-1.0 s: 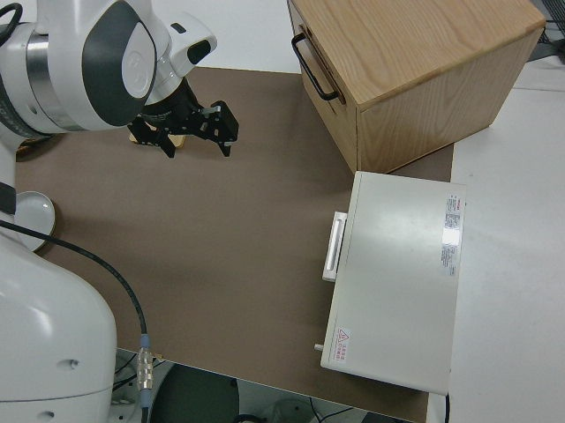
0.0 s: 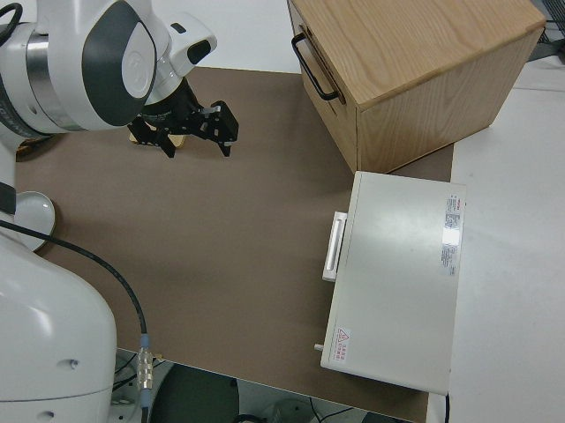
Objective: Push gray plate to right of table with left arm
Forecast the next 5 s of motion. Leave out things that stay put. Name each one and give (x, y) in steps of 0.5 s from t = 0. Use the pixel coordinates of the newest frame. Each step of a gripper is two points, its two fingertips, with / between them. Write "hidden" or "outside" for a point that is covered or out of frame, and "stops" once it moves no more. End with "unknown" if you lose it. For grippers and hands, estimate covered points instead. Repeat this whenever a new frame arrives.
gray plate: (26, 222) (26, 222) (26, 222) (26, 222) (26, 222) (26, 222) (26, 222) (26, 221) (27, 220) (30, 219) (59, 223)
left gripper: outside outside outside outside outside outside outside outside outside (7, 226)/(4, 229) (35, 231)/(31, 234)

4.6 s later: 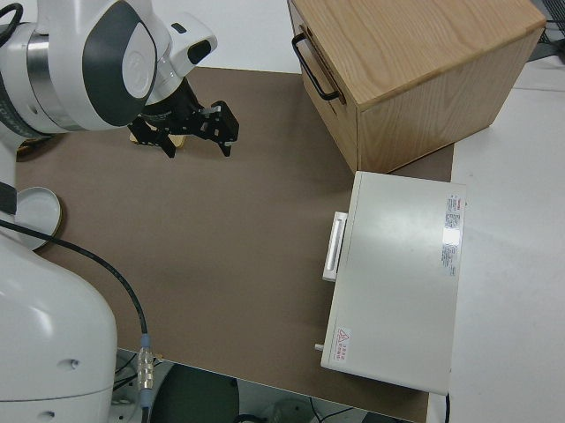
gray plate: (31, 219) (66, 224) (101, 230) (128, 242) (156, 255) (162, 254) (169, 253) stops
left gripper: (7, 226)/(4, 229) (41, 232)/(38, 236) (76, 239)/(72, 242) (105, 249)/(101, 255) (133, 259)/(129, 267) (145, 262)/(128, 273) (156, 264)/(128, 278) (125, 234)/(93, 247) (94, 205)/(57, 215) (70, 181)/(29, 189) outside

